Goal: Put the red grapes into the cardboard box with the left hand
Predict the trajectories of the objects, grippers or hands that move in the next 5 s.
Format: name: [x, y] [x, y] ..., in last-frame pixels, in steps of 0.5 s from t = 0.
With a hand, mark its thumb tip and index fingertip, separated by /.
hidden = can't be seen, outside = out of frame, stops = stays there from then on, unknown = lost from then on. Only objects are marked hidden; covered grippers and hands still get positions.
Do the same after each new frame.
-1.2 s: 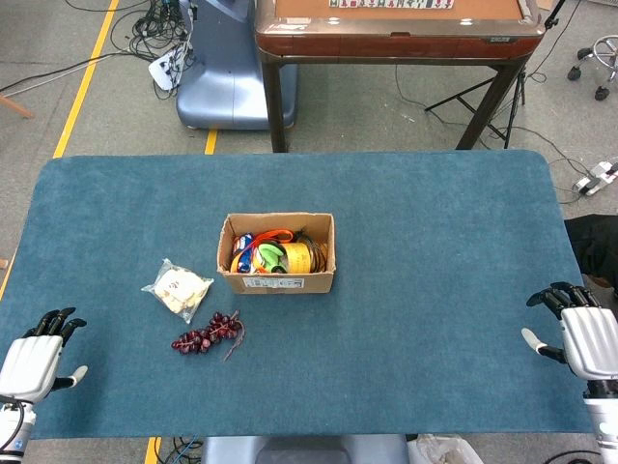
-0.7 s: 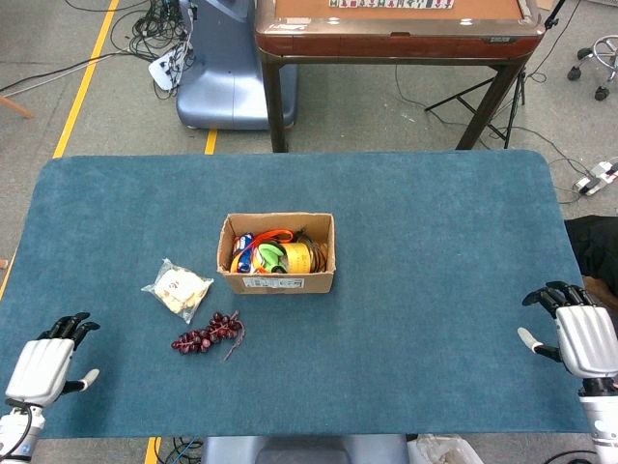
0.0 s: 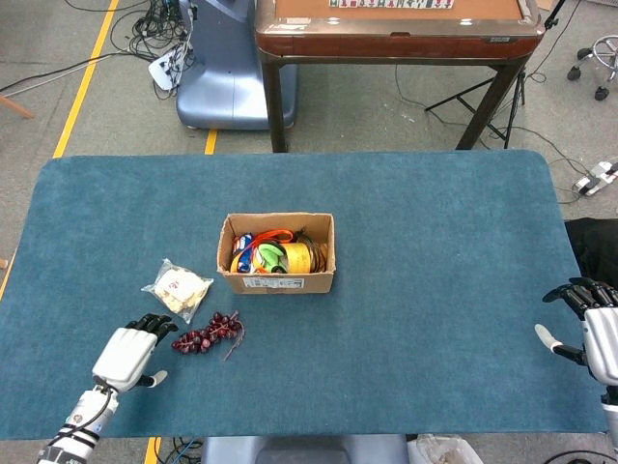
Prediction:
bunch of red grapes: [209, 334] [209, 334] [209, 335] [209, 336] [208, 336] [206, 333] [203, 331] [194, 329] [181, 303] [192, 282] [223, 269]
left robot hand: [165, 372]/[178, 329] [197, 368]/[210, 322] [207, 357]/[216, 312] [209, 355]/[216, 314] [207, 352]/[212, 317] [203, 350]/[207, 319] [198, 349]/[202, 320] [189, 348]/[192, 318] [174, 324]/[175, 290] [184, 302]/[187, 266] [217, 285]/[222, 252]
right robot hand: [536, 326]/[543, 300] [545, 324]/[553, 299] stops

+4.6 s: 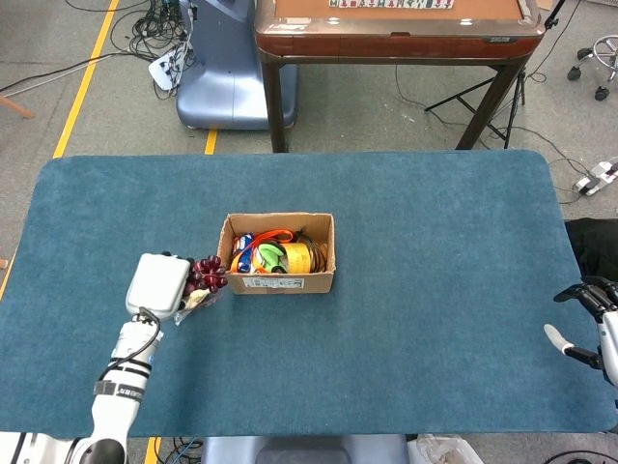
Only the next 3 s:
bunch of red grapes: [195, 278] [230, 267] [245, 261] [253, 252] [262, 242] stops
left robot hand: [187, 298]/[191, 262] [224, 282]/[230, 249] [242, 271]/[249, 241] [250, 268]/[255, 223] [248, 262]/[251, 210] [211, 280]/[217, 229] [166, 310]/[173, 273]
right robot hand: [545, 325]/[553, 300] [544, 326]/[553, 300] [542, 326]/[550, 300] [537, 327]/[544, 302] [534, 328]/[541, 303] [537, 328]/[544, 302] [550, 325]/[558, 299]

